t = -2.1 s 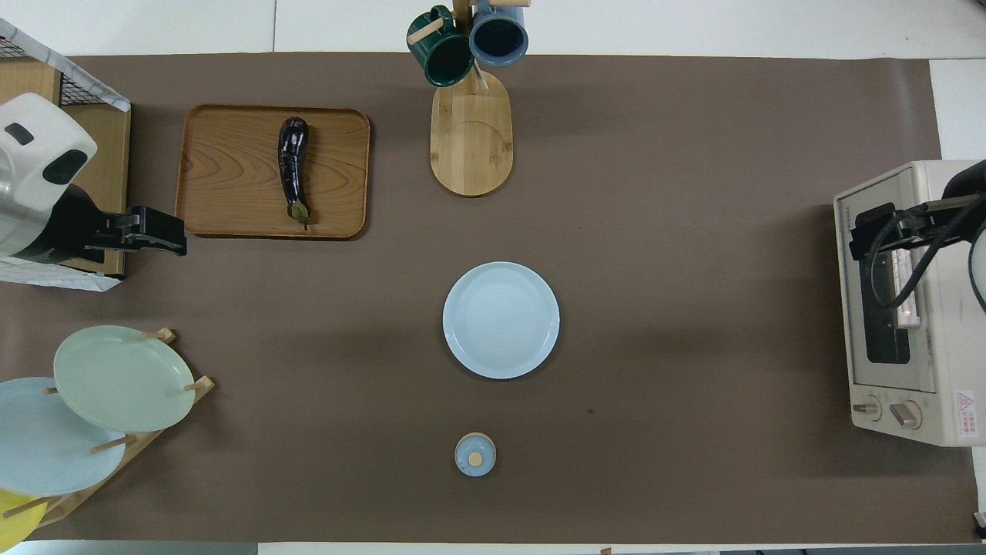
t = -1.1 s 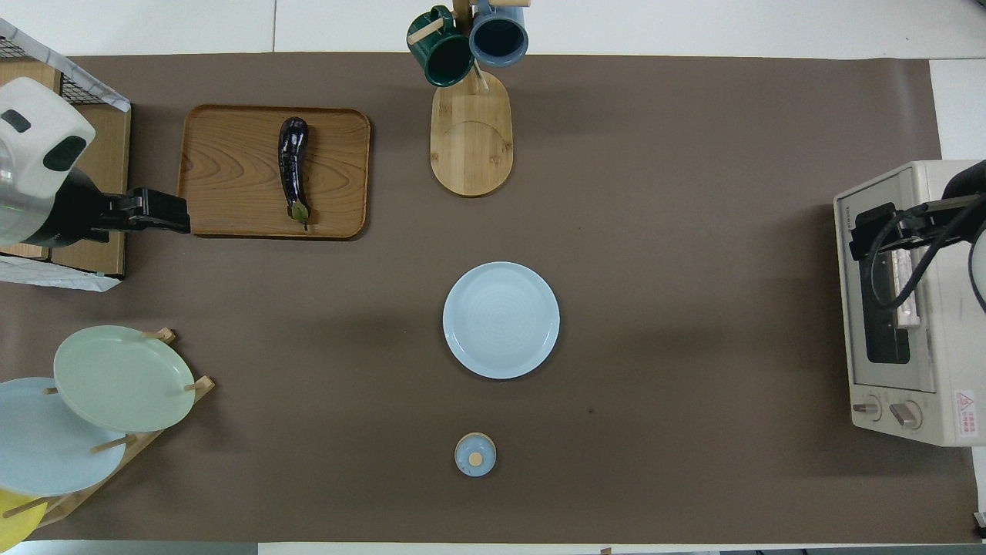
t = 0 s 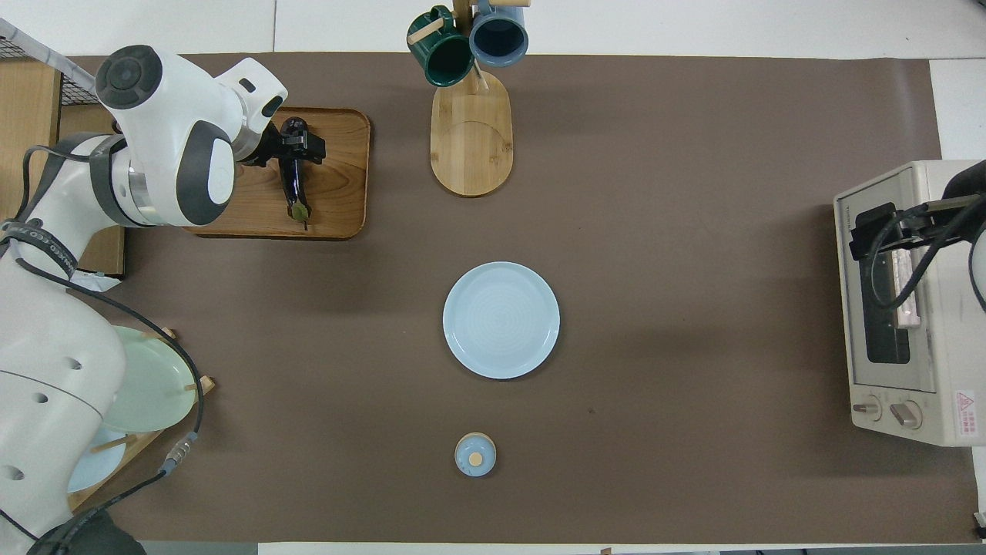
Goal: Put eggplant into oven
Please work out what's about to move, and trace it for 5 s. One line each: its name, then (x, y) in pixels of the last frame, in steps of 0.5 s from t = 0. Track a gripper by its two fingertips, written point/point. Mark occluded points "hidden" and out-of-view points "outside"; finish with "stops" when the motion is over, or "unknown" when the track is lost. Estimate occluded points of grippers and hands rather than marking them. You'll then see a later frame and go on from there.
dark purple eggplant: (293, 171) (292, 171) (291, 171) (289, 175) (371, 212) (470, 293) (492, 333) (501, 350) (492, 348) (483, 344) (493, 340)
toaster oven door with glass window: (884, 281) (884, 281) (884, 281) (884, 281) (884, 281) (884, 281) (884, 281) (879, 281) (840, 283) (810, 287) (801, 290)
robot's left gripper: (315, 155)/(264, 159) (318, 165)/(272, 164) (305, 170)/(287, 170) (285, 171)/(264, 172) (379, 205)/(356, 209) (482, 286)/(461, 290) (500, 319)/(479, 323) (511, 336)/(490, 338) (520, 327)/(469, 335) (435, 252)/(377, 266) (312, 207)/(249, 219)
robot's right gripper: (939, 238)/(859, 250) (939, 238)/(859, 250) (939, 238)/(859, 250) (941, 248)/(860, 260) (896, 259)/(865, 263) (906, 268)/(905, 268) (907, 276)/(906, 276) (893, 276)/(893, 276) (823, 274)/(822, 274) (758, 270)/(757, 270) (738, 274)/(738, 274)

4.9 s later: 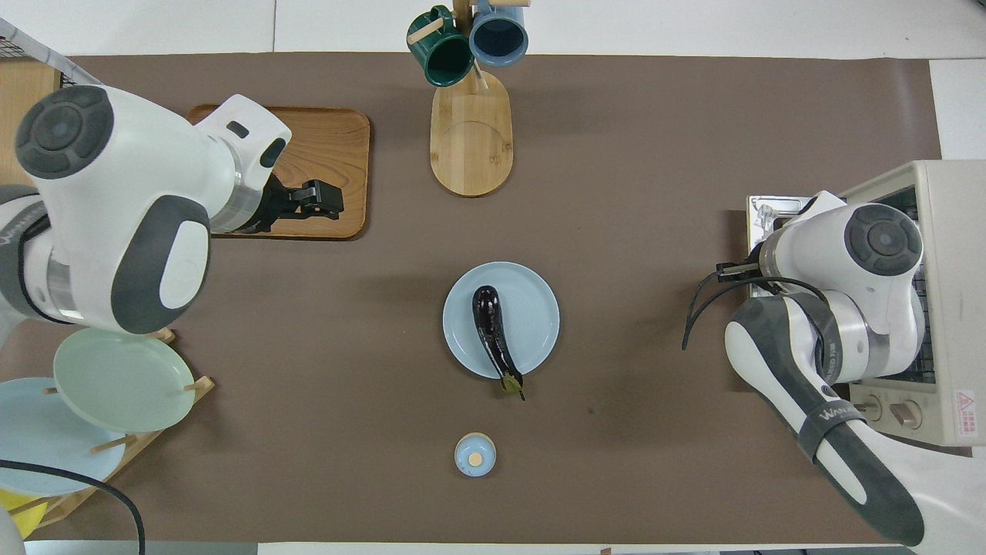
dark purple eggplant: (495, 339) (488, 342) (483, 344) (487, 342) (487, 342) (487, 342) (487, 342) (491, 340) (503, 337) (564, 285) hidden
light blue plate: (501, 319) (501, 319) (501, 319) (501, 319) (501, 319) (501, 319) (501, 319) (504, 319) (515, 316) (565, 274) hidden
robot's left gripper: (332, 208)/(270, 221) (243, 238)/(171, 245) (233, 275)/(158, 281) (222, 257)/(145, 263) (226, 256)/(150, 258) (226, 261)/(150, 262) (223, 260)/(148, 262) (217, 258)/(142, 262) stops
robot's right gripper: (742, 273)/(741, 273) (726, 269)/(724, 269) (659, 251)/(615, 259) (552, 251)/(490, 260) (463, 293)/(406, 301) (457, 309)/(414, 316) (461, 326)/(430, 331) (462, 330)/(441, 334) (454, 333)/(453, 333) (508, 289)/(507, 290) (687, 236)/(685, 237)

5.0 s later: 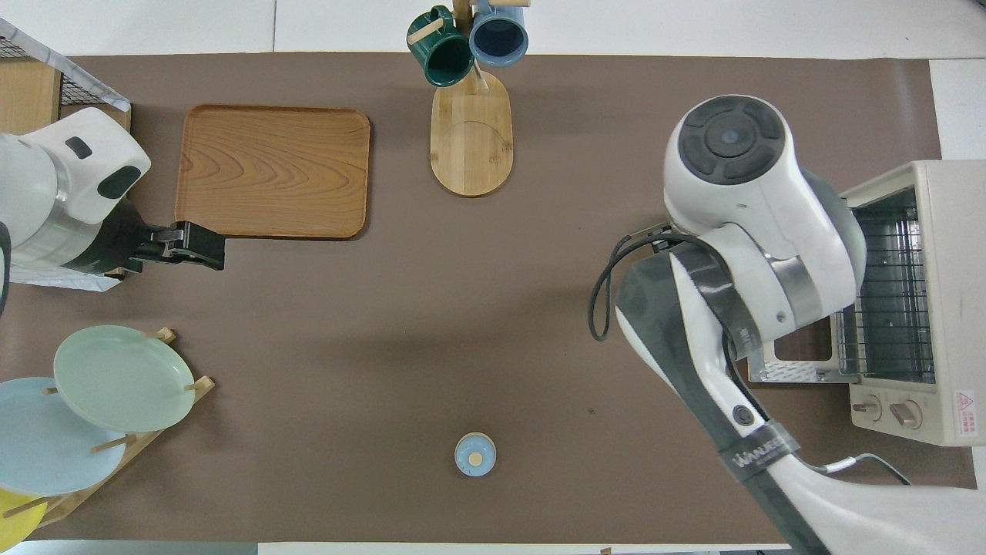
light blue plate: hidden (841, 254) (872, 277) (875, 285) (875, 285) hidden (881, 285) (881, 285) (881, 285) (881, 285) hidden
toaster oven door with glass window: (798, 290) (798, 290) (798, 290) (798, 290) (798, 290) (798, 290) (798, 290) (798, 290) (798, 290) (810, 289) (850, 284)
robot's right gripper: (698, 238)/(696, 238) (787, 267)/(785, 267) (818, 292)/(817, 292) (819, 300)/(817, 301) (827, 300)/(806, 306) (797, 285)/(777, 291) (732, 278)/(731, 278) (722, 285)/(721, 285) (731, 289)/(730, 289) (744, 289)/(744, 290) (851, 266)/(851, 266)

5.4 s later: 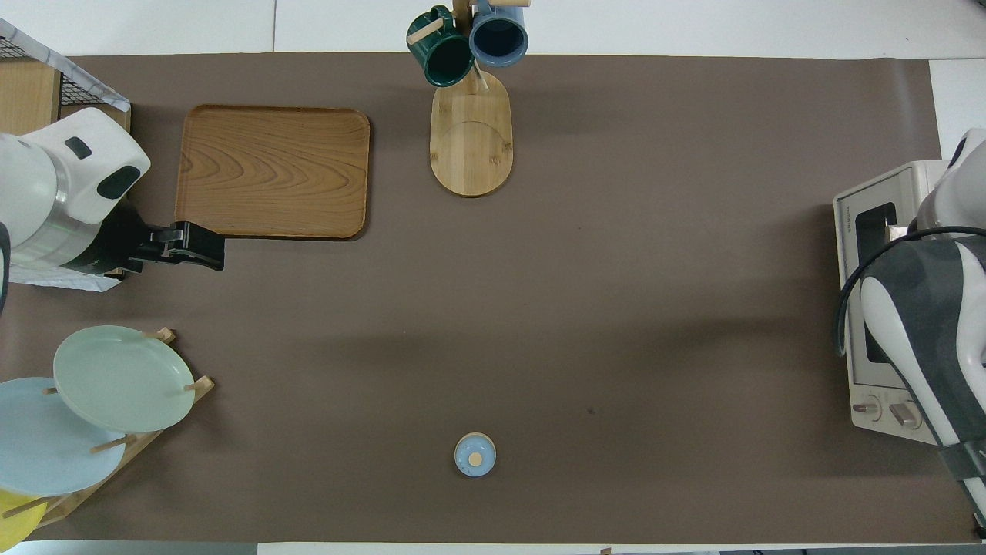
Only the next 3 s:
robot's right gripper: (910, 269)/(909, 269) (892, 250)/(878, 254) (910, 246)/(838, 257) (918, 245)/(839, 256) (926, 251)/(845, 263) (937, 252)/(855, 262) (937, 252)/(855, 262)

